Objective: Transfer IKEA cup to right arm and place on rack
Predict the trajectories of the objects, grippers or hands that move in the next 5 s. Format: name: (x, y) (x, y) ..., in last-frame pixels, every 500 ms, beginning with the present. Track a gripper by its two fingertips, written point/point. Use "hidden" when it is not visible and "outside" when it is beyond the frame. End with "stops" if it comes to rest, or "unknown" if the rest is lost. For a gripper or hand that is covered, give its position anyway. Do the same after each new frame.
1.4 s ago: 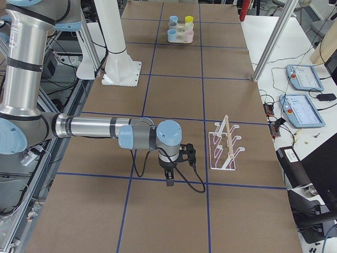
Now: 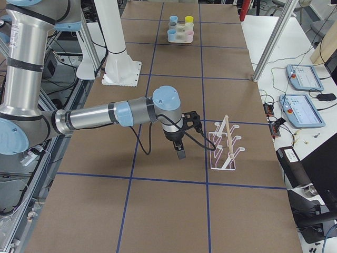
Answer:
yellow cup: (189, 21) (189, 21) (189, 21) (189, 21) (189, 21) (189, 21) (189, 20) (191, 16) (192, 13) (194, 8) (192, 7)
robot's left gripper: outside outside outside outside/(194, 1) (197, 8)/(193, 12) (195, 13)/(190, 17) (193, 15)/(190, 18) (192, 17)/(191, 17) (193, 13)/(193, 13) (196, 2)/(196, 3) outside
robot's right gripper: (176, 141)/(182, 157) (186, 123)/(191, 139) (188, 114)/(194, 129) (184, 101)/(190, 114) (179, 90)/(185, 103) (179, 89)/(185, 102) (179, 89)/(184, 102) (179, 89)/(185, 102) (181, 84)/(187, 97) (182, 71)/(190, 82) (180, 59)/(190, 67)

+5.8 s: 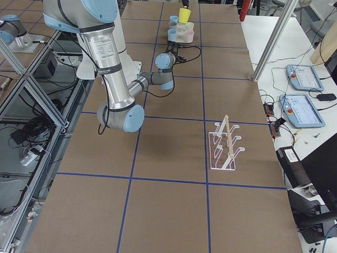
yellow cup: (184, 16) (181, 24) (178, 33) (175, 40) (176, 42) (176, 44) (176, 44) (178, 46) (185, 53) (192, 60) (210, 74)
robot's left gripper: (186, 13)/(186, 13) (180, 28)/(180, 28) (177, 34)/(177, 34) (177, 38)/(176, 38) (177, 41)/(177, 41) (177, 42)/(177, 42) (177, 42)/(177, 42) (177, 41)/(177, 40) (180, 35)/(178, 31) (185, 22)/(182, 23) (189, 5)/(184, 10)
robot's right gripper: (171, 54)/(183, 58) (170, 52)/(182, 56) (169, 50)/(181, 54) (169, 49)/(180, 52) (168, 48)/(180, 52) (168, 48)/(180, 51) (168, 47)/(179, 50) (169, 47)/(178, 50) (170, 50)/(179, 53) (183, 62)/(192, 65) (205, 79)/(214, 79)

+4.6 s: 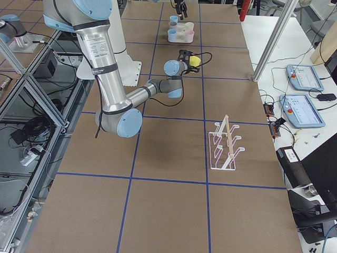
yellow cup: (194, 61) (215, 78) (229, 95) (241, 113) (245, 125) (242, 131) (240, 133) (239, 134) (238, 135) (238, 137) (236, 140)
robot's left gripper: (186, 18)/(182, 20) (190, 2)/(184, 7) outside stops
robot's right gripper: (188, 66)/(196, 68) (210, 82)/(219, 81) (227, 99)/(238, 92) (244, 117)/(254, 108) (243, 132)/(254, 124) (239, 136)/(249, 128) (238, 138)/(248, 131) (237, 139)/(247, 132) (236, 139)/(245, 132) (233, 141)/(246, 131) (237, 130)/(249, 120)

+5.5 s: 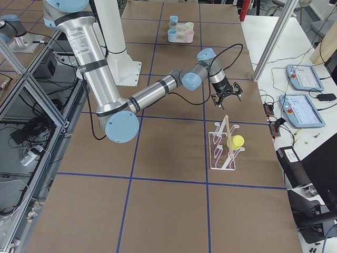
white cup: (189, 27) (189, 27) (189, 27) (189, 27) (189, 27) (189, 27) (189, 26) (190, 24) (191, 13) (188, 15) (186, 17)
robot's left gripper: outside/(186, 1) outside/(189, 4) (193, 10)/(190, 14) (194, 17)/(192, 21) (194, 20)/(192, 23) (193, 22)/(191, 24) (192, 23)/(191, 24) (192, 20)/(192, 20) (193, 8)/(193, 8) (191, 4)/(191, 4) (188, 12)/(188, 12)
robot's right gripper: (224, 109)/(239, 101) (206, 80)/(220, 79) (190, 58)/(201, 63) (185, 56)/(196, 60) (185, 56)/(195, 61) (185, 56)/(195, 61) (184, 56)/(195, 61) (183, 57)/(194, 61) (179, 56)/(189, 61) (174, 52)/(185, 56) (173, 51)/(184, 55)

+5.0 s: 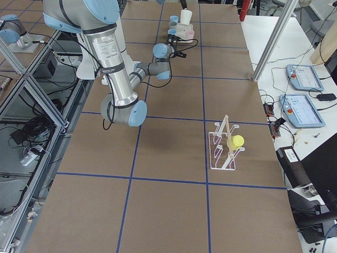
white cup: (185, 17) (181, 26) (178, 34) (177, 36) (176, 38) (175, 40) (175, 40) (176, 40) (177, 40) (183, 45) (198, 57)
robot's left gripper: (187, 14)/(187, 14) (183, 25)/(183, 25) (178, 32)/(178, 32) (175, 36)/(175, 36) (176, 38)/(176, 38) (176, 39)/(176, 39) (177, 39)/(177, 39) (177, 38)/(177, 37) (181, 34)/(180, 31) (184, 22)/(180, 23) (187, 5)/(182, 9)
robot's right gripper: (173, 51)/(184, 55) (172, 48)/(183, 52) (170, 45)/(181, 49) (170, 44)/(181, 48) (169, 44)/(181, 48) (169, 44)/(180, 47) (170, 44)/(180, 47) (171, 44)/(179, 46) (171, 43)/(180, 46) (181, 49)/(189, 52) (195, 60)/(204, 60)

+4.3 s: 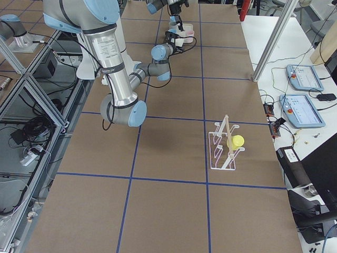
white cup: (178, 41) (193, 52) (208, 64) (219, 81) (230, 99) (240, 118) (243, 123) (241, 124) (239, 124) (238, 126) (236, 128)
robot's left gripper: (183, 28)/(180, 27) (186, 10)/(181, 13) outside/(183, 4) stops
robot's right gripper: (176, 46)/(184, 49) (190, 56)/(198, 57) (205, 66)/(215, 64) (222, 90)/(232, 84) (234, 110)/(244, 101) (240, 125)/(249, 116) (242, 131)/(251, 122) (239, 130)/(248, 122) (238, 131)/(246, 122) (236, 130)/(245, 121) (235, 129)/(246, 117)

